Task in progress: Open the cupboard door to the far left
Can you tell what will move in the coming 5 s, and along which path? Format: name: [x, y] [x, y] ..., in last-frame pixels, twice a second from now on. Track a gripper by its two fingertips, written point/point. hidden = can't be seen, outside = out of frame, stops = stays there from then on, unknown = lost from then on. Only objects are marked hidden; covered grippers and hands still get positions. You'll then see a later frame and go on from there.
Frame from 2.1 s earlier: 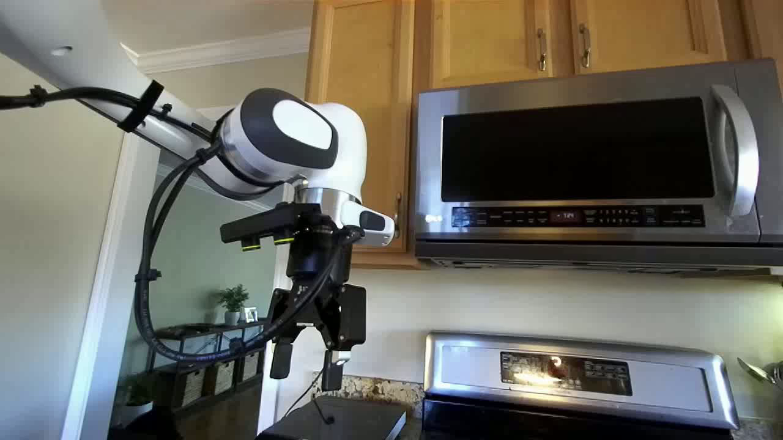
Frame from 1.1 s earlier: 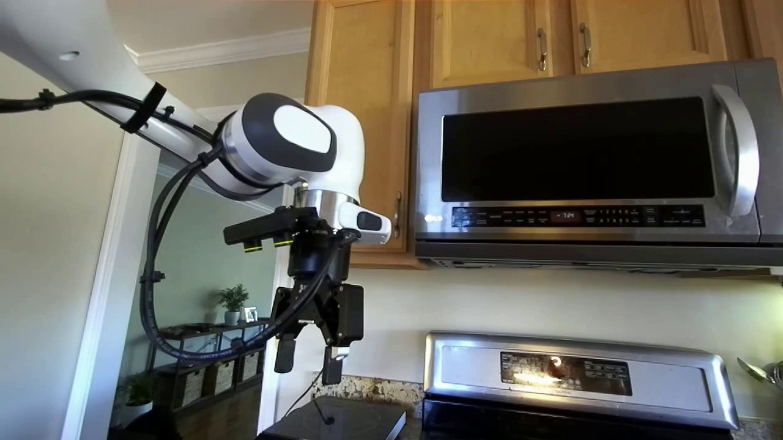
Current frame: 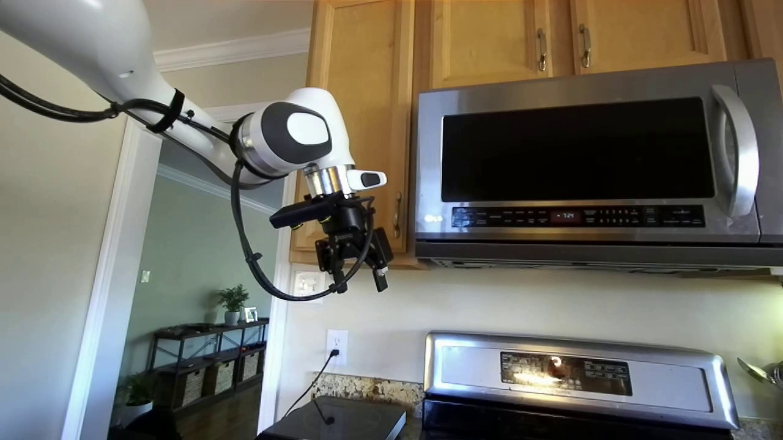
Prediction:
gripper: [383, 289]/[346, 292] [387, 282]/[350, 285] [392, 246]/[359, 249] [403, 227]/[372, 232] [411, 219]/[381, 224] [410, 218]/[384, 221] [413, 218]/[399, 220] [410, 216]/[384, 221] [404, 215]/[374, 221] [405, 220]/[377, 226] [405, 221]/[385, 226]

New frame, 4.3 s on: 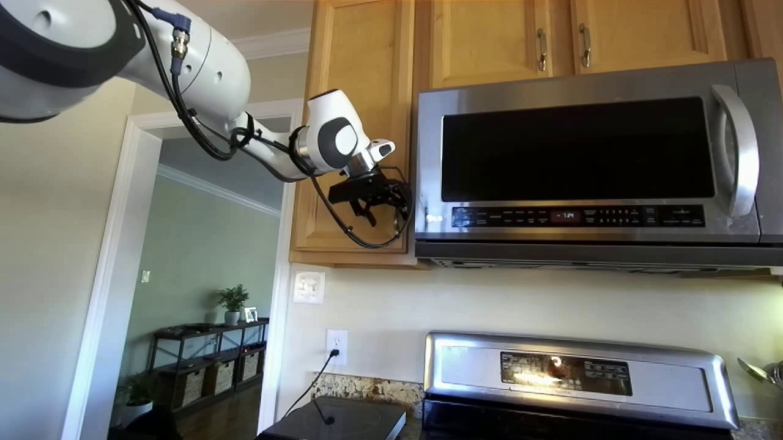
tall wooden cupboard door: [358, 121] [358, 121] [358, 121] [358, 121] [355, 120] [342, 119] [308, 118] [293, 118] [291, 119] stops
gripper: [405, 219]/[376, 225] [406, 220]/[381, 225] [403, 223]/[387, 226] [402, 222]/[387, 225] [394, 220]/[388, 221] [363, 211]/[356, 212] [286, 203]/[274, 205] [270, 213]/[232, 216] [301, 227]/[250, 230] [336, 214]/[293, 220] [340, 222]/[301, 226]

